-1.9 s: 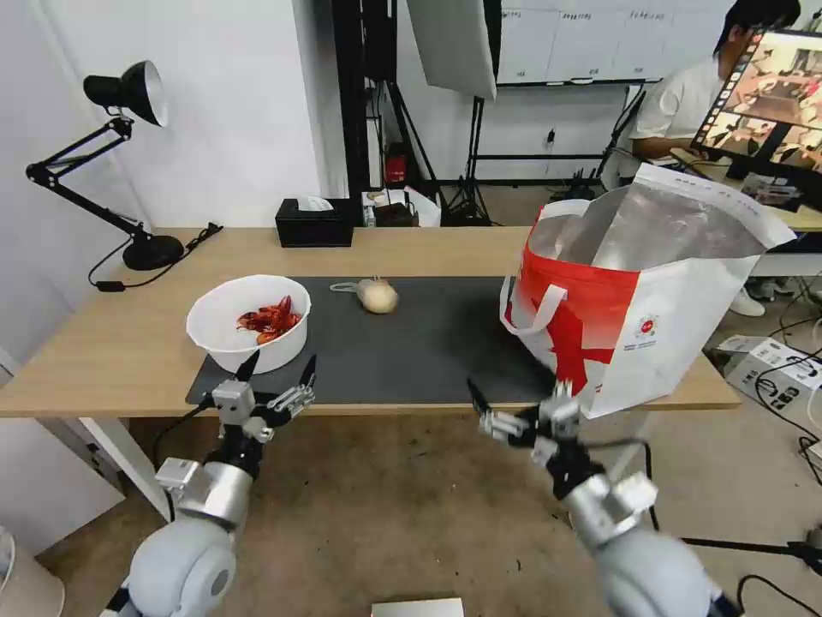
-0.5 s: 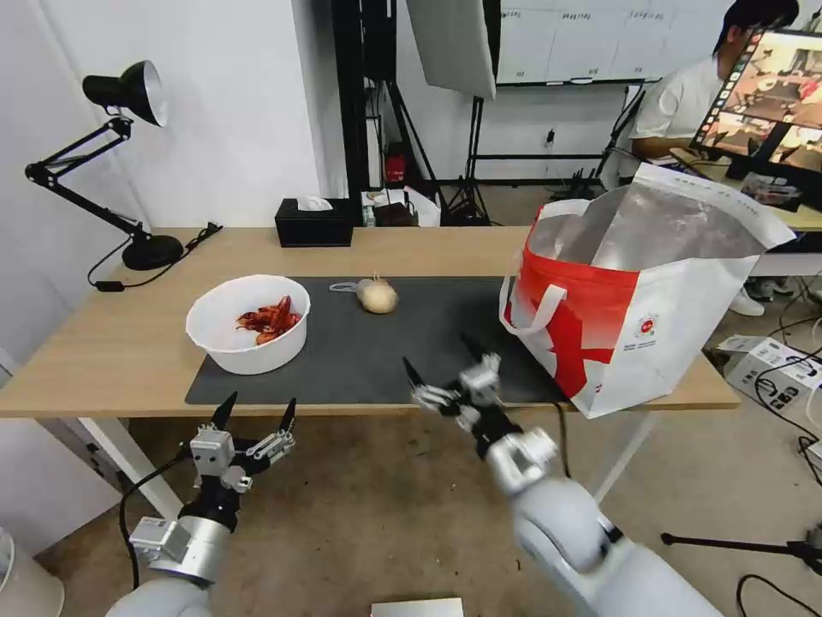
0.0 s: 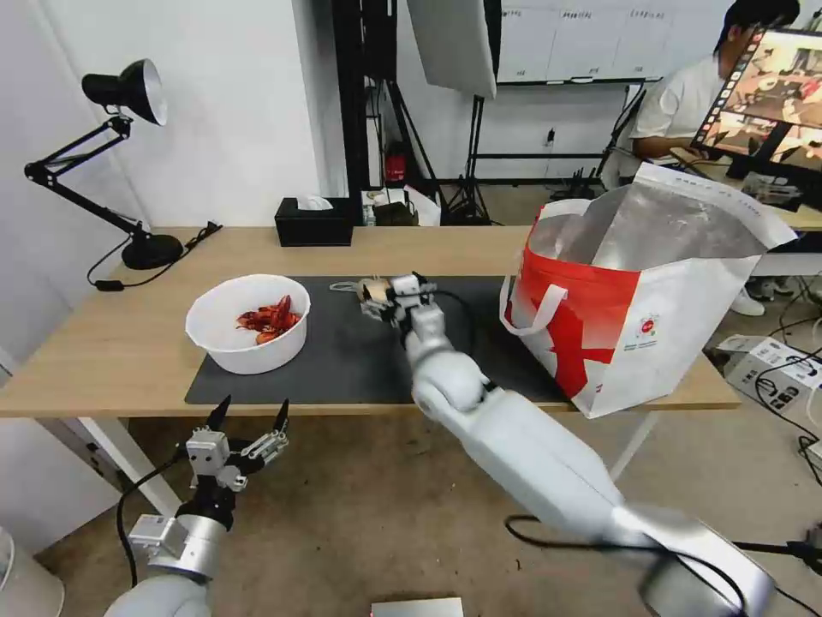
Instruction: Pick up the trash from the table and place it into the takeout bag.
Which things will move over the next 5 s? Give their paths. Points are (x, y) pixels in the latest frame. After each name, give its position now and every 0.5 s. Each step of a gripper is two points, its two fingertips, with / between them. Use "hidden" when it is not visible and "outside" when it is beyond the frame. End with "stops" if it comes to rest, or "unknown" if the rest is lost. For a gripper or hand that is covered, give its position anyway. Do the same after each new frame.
small knotted plastic bag of food scraps: (375, 294) (375, 294) (375, 294) (376, 293) (374, 276) (465, 202) (556, 129) (604, 166) (604, 198) hidden hidden
robot's left gripper: (228, 400)/(288, 402) (225, 396)/(285, 398) (222, 392)/(281, 393) (219, 390)/(279, 391) (219, 388)/(279, 389) (216, 386)/(278, 388) (221, 385)/(283, 388) (228, 387)/(290, 389) stops
robot's right gripper: (415, 275)/(367, 288) (398, 268)/(354, 280) (401, 281)/(360, 294) (393, 293)/(368, 301) (381, 272)/(377, 273) (426, 197)/(422, 198) (565, 134)/(559, 135) (614, 173)/(599, 176) (634, 180)/(577, 188) (638, 192)/(562, 206) (642, 209)/(568, 224)

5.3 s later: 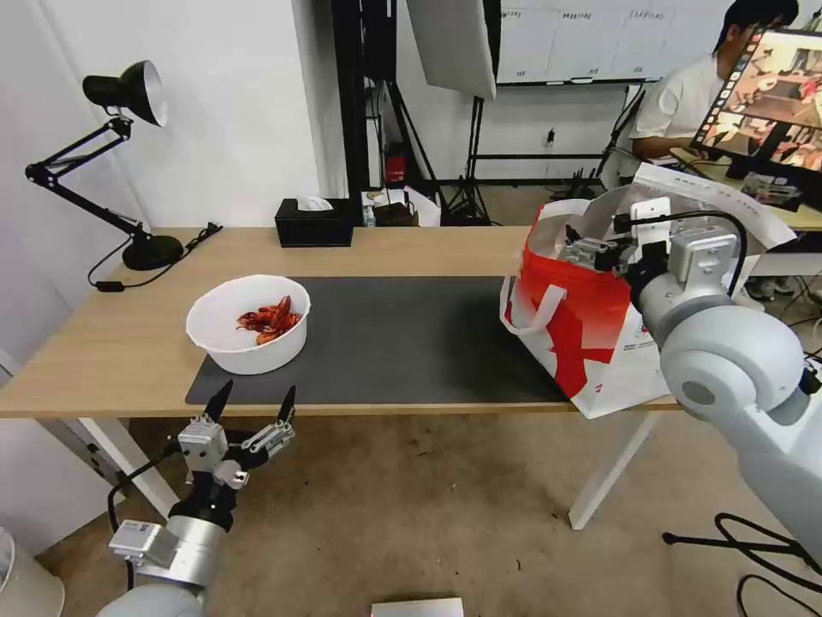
robot's left gripper: (230, 385)/(294, 389) (232, 385)/(296, 389) (231, 383)/(296, 388) (232, 380)/(296, 384) (230, 376)/(294, 380) (228, 374)/(292, 377) (230, 379)/(292, 381) (229, 385)/(292, 387) (229, 385)/(291, 387) (214, 354)/(277, 355) (187, 308)/(247, 310)
robot's right gripper: (643, 214)/(569, 228) (647, 223)/(573, 237) (641, 220)/(567, 230) (625, 199)/(552, 208) (583, 214)/(511, 236) (556, 291)/(490, 315) (558, 392)/(495, 408) (559, 406)/(495, 420) stops

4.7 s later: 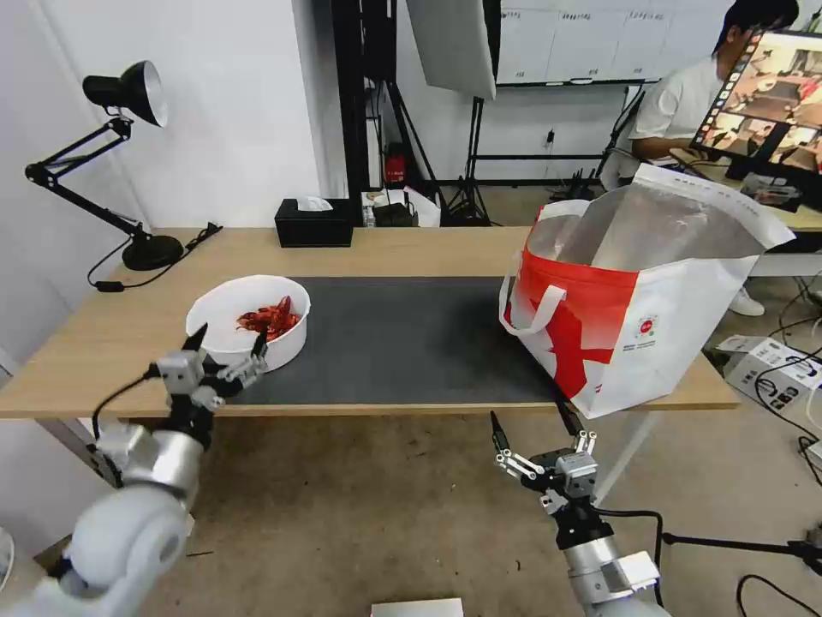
white bowl of crayfish shells: (249, 324) (249, 324) (249, 324) (249, 324) (250, 325) (250, 325) (265, 315) (295, 287) (395, 206) (494, 176) (530, 176)
robot's left gripper: (206, 330)/(268, 331) (173, 306)/(233, 307) (170, 312)/(229, 311) (179, 328)/(232, 321) (177, 342)/(227, 328) (199, 335)/(226, 327) (216, 323)/(217, 323) (242, 267)/(242, 267) (338, 185)/(339, 185) (438, 137)/(438, 137) (505, 112)/(505, 112)

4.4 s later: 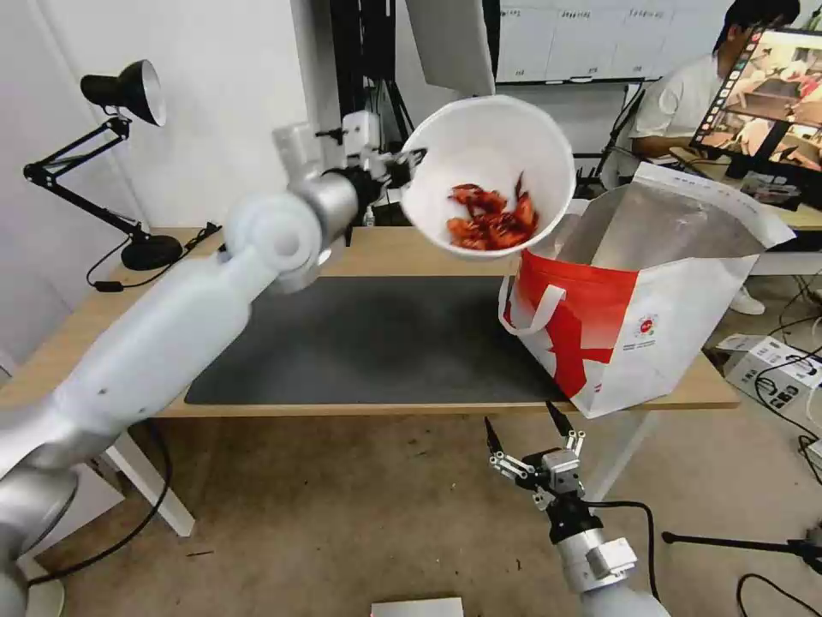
white bowl of crayfish shells: (487, 176) (523, 176) (559, 176) (585, 177) (582, 185) (596, 204) (583, 243) (563, 283) (560, 290) stops
red and white takeout bag: (632, 285) (632, 286) (633, 286) (627, 287) (608, 288) stops
robot's left gripper: (424, 151)/(424, 151) (500, 111)/(501, 111) (530, 131)/(530, 131) (524, 148)/(524, 149) (530, 149)/(531, 149) (544, 164)/(544, 164) (557, 191)/(571, 196) (547, 194)/(594, 211) (458, 173)/(518, 186) (322, 236)/(376, 246) (205, 316)/(268, 318)

